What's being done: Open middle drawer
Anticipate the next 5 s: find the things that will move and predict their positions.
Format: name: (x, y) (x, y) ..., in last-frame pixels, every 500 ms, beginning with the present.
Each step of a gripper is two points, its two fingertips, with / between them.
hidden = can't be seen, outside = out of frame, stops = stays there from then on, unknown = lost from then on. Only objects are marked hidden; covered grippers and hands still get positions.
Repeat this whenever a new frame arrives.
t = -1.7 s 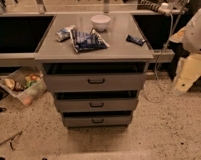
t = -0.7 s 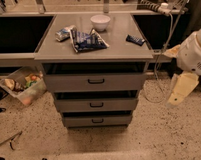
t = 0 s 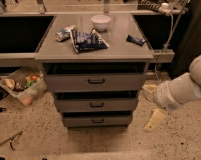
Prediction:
robot gripper: (143, 87)/(146, 131) (137, 96)/(140, 138) (132, 102)/(134, 142) (125, 102)/(125, 140) (115, 97)/(111, 131) (115, 95)/(111, 127) (111, 95)/(107, 125) (107, 95)/(104, 124) (106, 95)/(104, 123) (106, 93)/(103, 121) (106, 91)/(103, 117)

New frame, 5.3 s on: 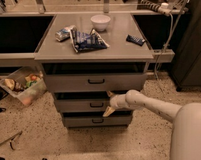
robot gripper: (106, 90)/(104, 116) (103, 91)/(104, 118) (103, 92)/(106, 119) (103, 93)/(106, 120) (102, 95)/(106, 122) (102, 95)/(106, 122) (102, 96)/(106, 123) (103, 98)/(107, 125) (105, 101)/(109, 130) (108, 105)/(111, 134) (106, 102)/(109, 131)

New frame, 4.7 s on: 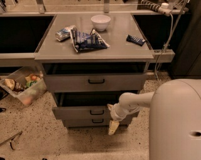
gray drawer with black handle: (97, 106) (97, 105) (97, 105) (97, 105) (97, 105) (97, 105) (97, 106) (97, 106) (97, 108) (97, 110) (97, 112)
robot gripper: (108, 104)/(111, 134) (105, 100)/(108, 130) (103, 100)/(107, 129) (102, 101)/(107, 130) (102, 102)/(107, 130) (103, 102)/(107, 131) (103, 103)/(107, 133) (103, 104)/(108, 134) (105, 107)/(109, 137) (106, 110)/(110, 140) (106, 113)/(111, 144)

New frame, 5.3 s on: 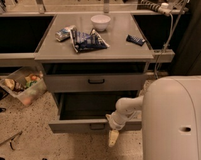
gray drawer with black handle: (97, 113) (97, 113) (97, 113) (97, 115) (97, 117) (97, 119) (97, 121) (97, 123) stops
robot gripper: (106, 115)/(111, 146) (106, 115)/(111, 146) (106, 115)/(110, 147) (106, 117)/(110, 149) (108, 122)/(112, 154) (112, 127)/(115, 159) (115, 132)/(119, 159) (117, 138)/(122, 159) (115, 138)/(120, 159) (112, 135)/(117, 159) (110, 134)/(115, 159)

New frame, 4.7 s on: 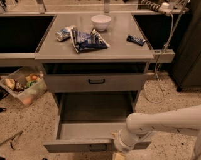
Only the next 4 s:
gray drawer with black handle: (97, 124) (97, 124) (97, 124) (97, 126) (97, 128) (97, 130) (97, 132) stops
robot gripper: (111, 133)/(116, 159) (110, 134)/(115, 159) (109, 134)/(113, 159) (112, 139)/(117, 159) (114, 143)/(119, 159) (118, 148)/(123, 159) (121, 152)/(126, 159) stops

